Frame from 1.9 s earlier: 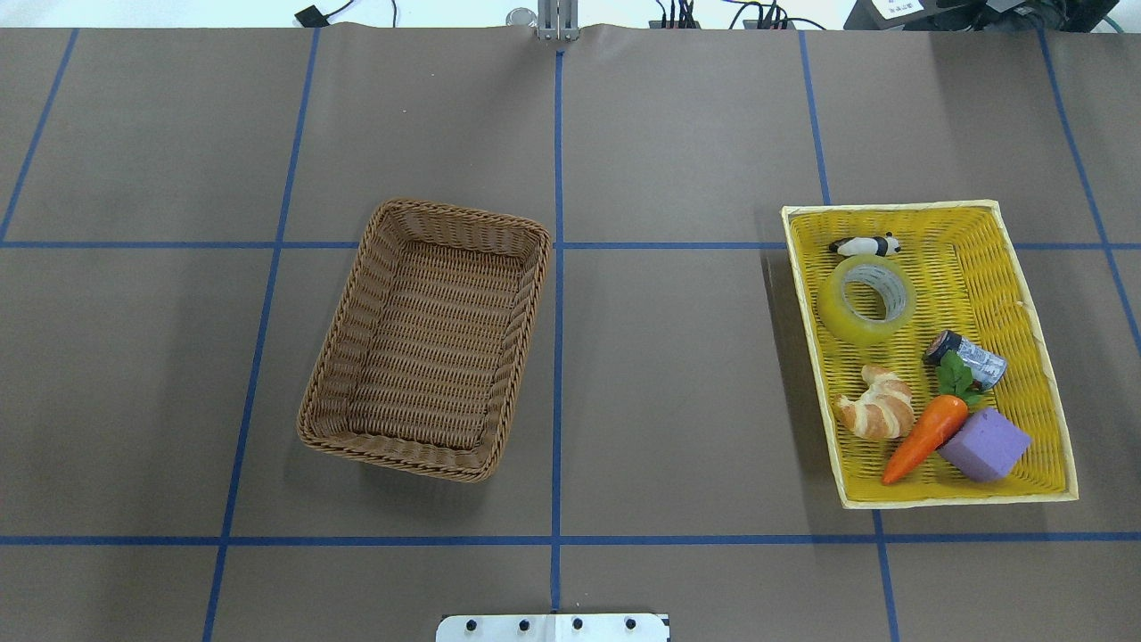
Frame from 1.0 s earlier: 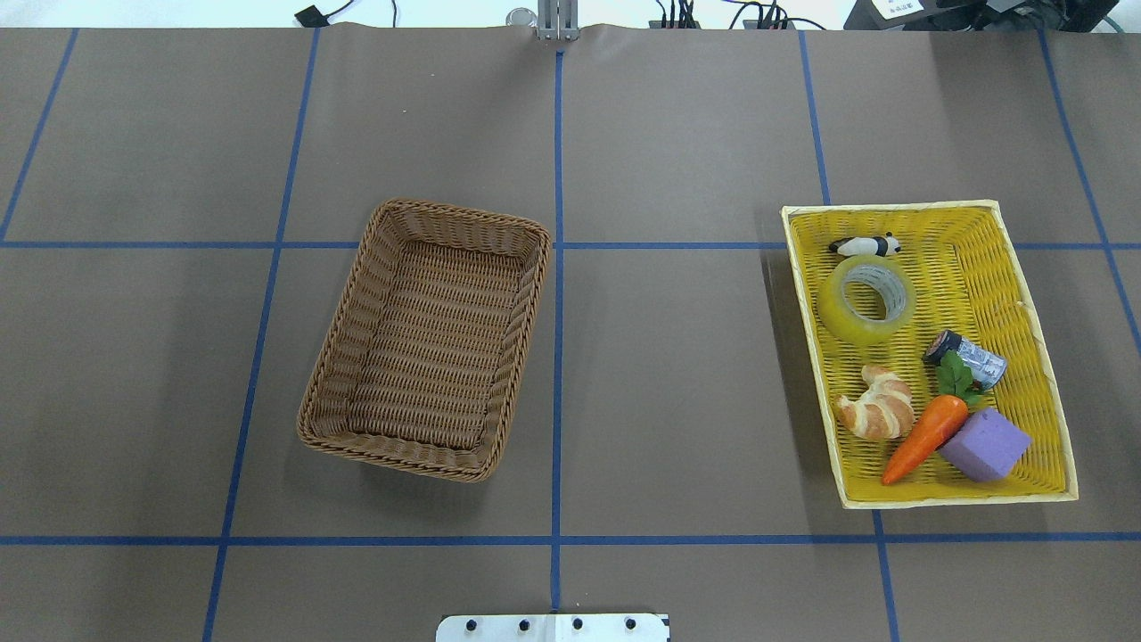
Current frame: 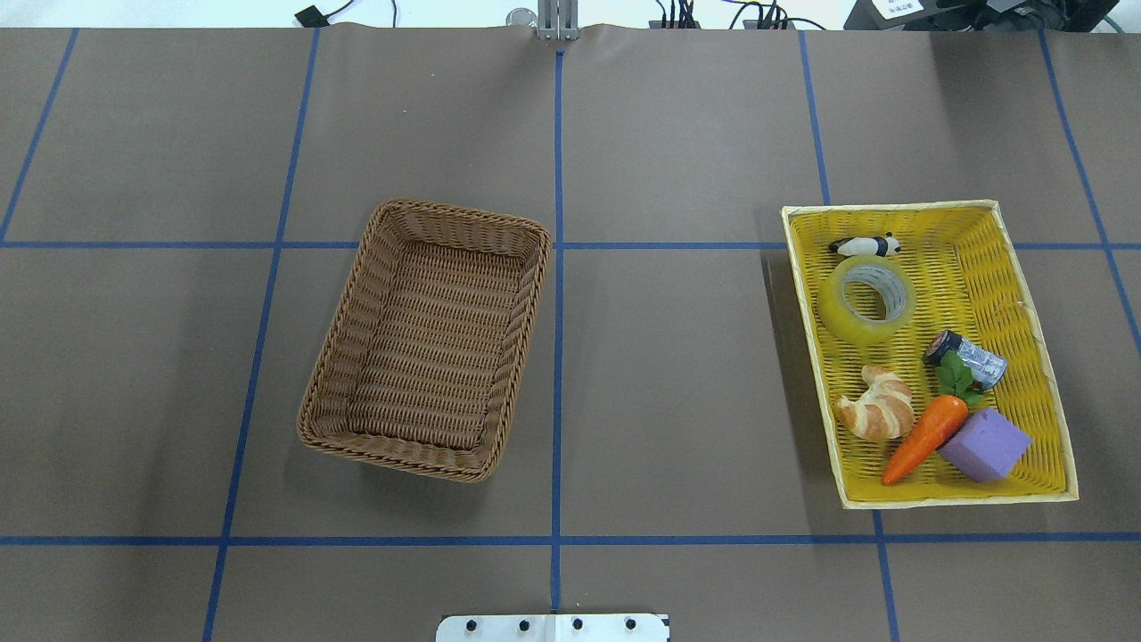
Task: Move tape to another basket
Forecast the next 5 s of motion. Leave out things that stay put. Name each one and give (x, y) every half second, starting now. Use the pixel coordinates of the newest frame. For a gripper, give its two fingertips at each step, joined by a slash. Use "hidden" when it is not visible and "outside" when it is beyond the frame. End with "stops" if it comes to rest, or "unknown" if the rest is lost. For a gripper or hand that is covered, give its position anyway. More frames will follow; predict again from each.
yellow tape roll: (866, 300) (866, 300) (866, 300) (866, 300) (866, 300) (866, 300) (866, 300) (866, 300) (875, 268) (875, 226) (777, 187)
robot's right gripper: outside (1113, 192)/outside (971, 218)/(1026, 195) (914, 248)/(961, 222) (882, 260)/(927, 235) (873, 279)/(918, 254) (872, 293)/(917, 268) (876, 300)/(911, 279) (884, 282)/(895, 275) (898, 228)/(909, 223) (807, 186)/(820, 186)

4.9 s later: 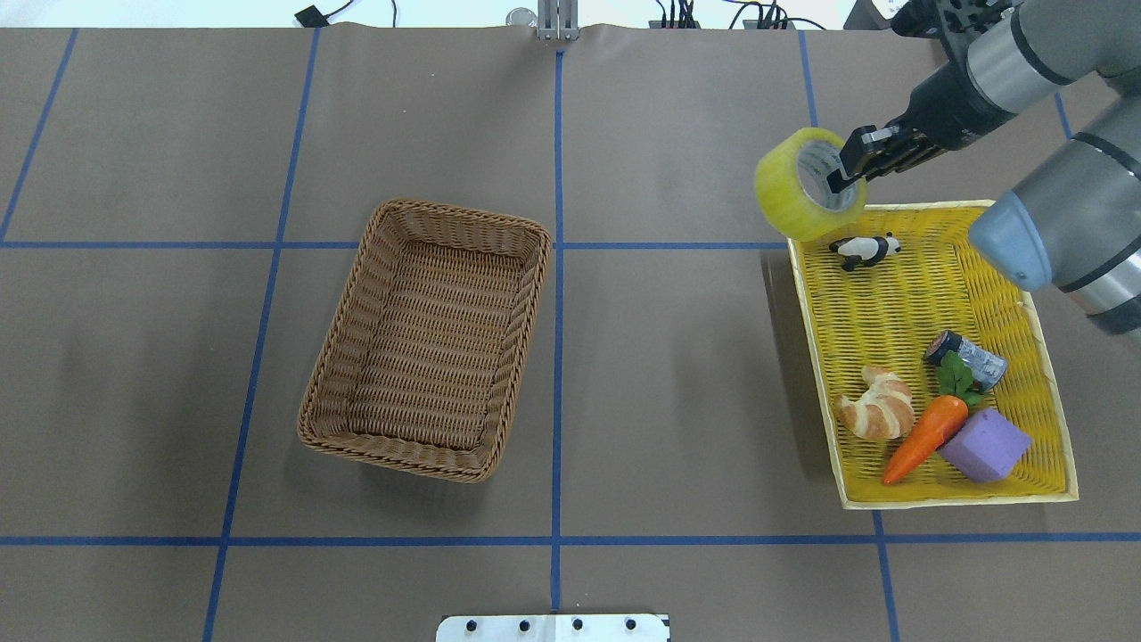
yellow tape roll: (809, 184) (686, 195) (612, 224) (555, 251) (510, 270) (484, 273) (480, 273) (477, 281) (473, 293) stops
robot's left gripper: outside outside (54, 193)/(86, 149) (178, 195)/(187, 124) (251, 208)/(254, 126) (312, 212)/(287, 111) (332, 220)/(294, 107) (347, 225)/(308, 106) (395, 234)/(361, 110) (434, 270)/(407, 148) (449, 281)/(425, 159)
robot's right gripper: (837, 190)/(849, 189) (718, 204)/(730, 208) (617, 249)/(626, 258) (577, 273)/(584, 284) (528, 294)/(537, 306) (504, 299)/(513, 311) (499, 299)/(507, 310) (497, 307)/(505, 318) (492, 319)/(500, 330) stops

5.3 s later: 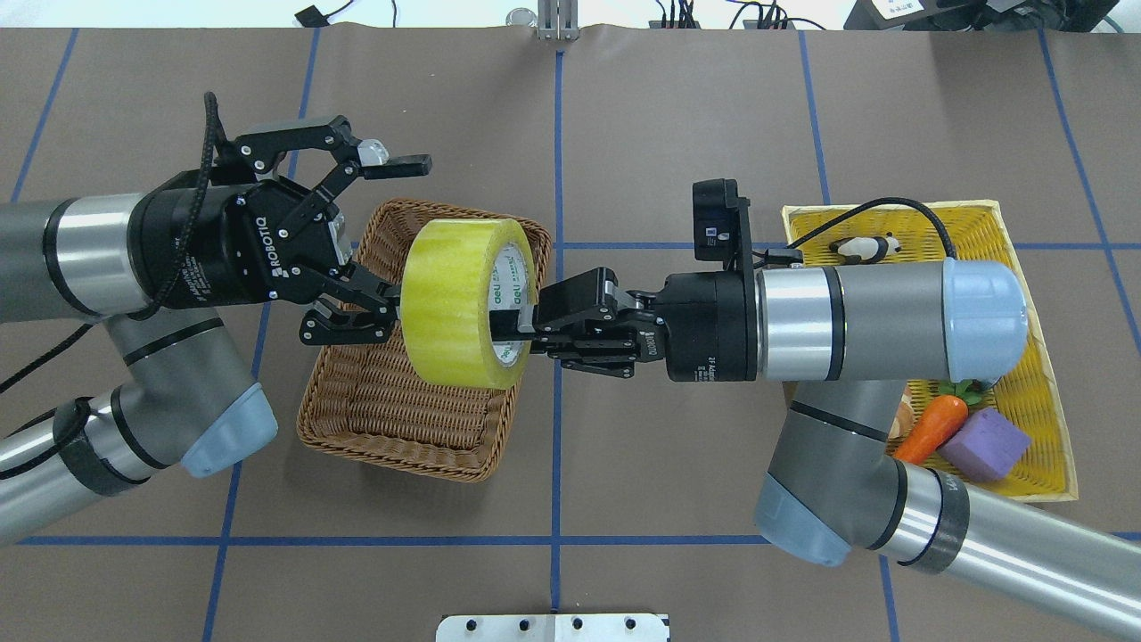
yellow tape roll: (469, 301) (467, 301) (467, 301) (464, 303) (453, 311) (444, 320) (459, 313) (482, 301) (494, 290) (478, 303) (440, 304)
robot's left gripper: (458, 285)/(436, 172) (466, 285)/(448, 185) (469, 280)/(455, 197) (471, 277)/(460, 213) (469, 272)/(461, 227) (464, 269)/(460, 241) (459, 273)/(454, 245) (492, 261)/(491, 238) (520, 259)/(527, 242) (492, 282)/(506, 272) (452, 297)/(467, 292)
robot's right gripper: (487, 327)/(495, 337) (486, 326)/(495, 337) (487, 326)/(495, 337) (486, 326)/(494, 337) (481, 314)/(503, 343) (483, 280)/(513, 341) (545, 257)/(575, 310) (654, 167)/(696, 204) (777, 77)/(829, 105) (870, 68)/(932, 73) (952, 92)/(1019, 78)

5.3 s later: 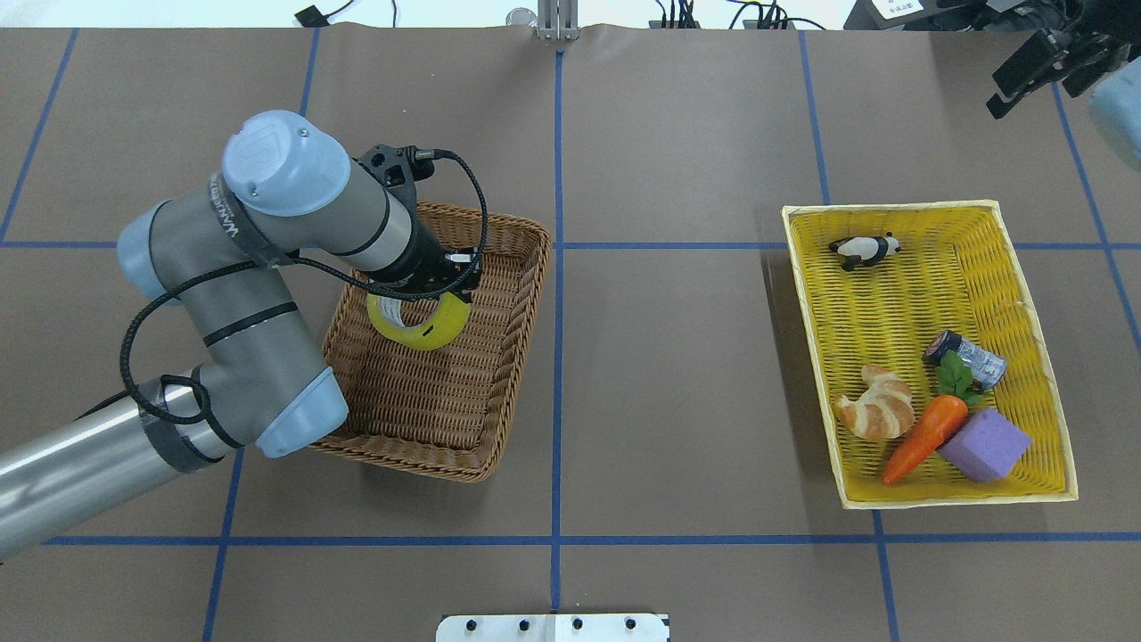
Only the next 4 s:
yellow tape roll: (419, 305) (422, 310) (442, 319) stops
robot's left gripper: (449, 298)/(465, 295) (453, 307)/(468, 305) (417, 308)/(478, 305) (270, 231)/(350, 241) outside/(77, 177) outside outside outside outside
robot's right gripper: (991, 112)/(1060, 92) (1029, 131)/(1098, 109) (1057, 131)/(1129, 111) (1086, 133)/outside (1136, 160)/outside outside outside outside outside

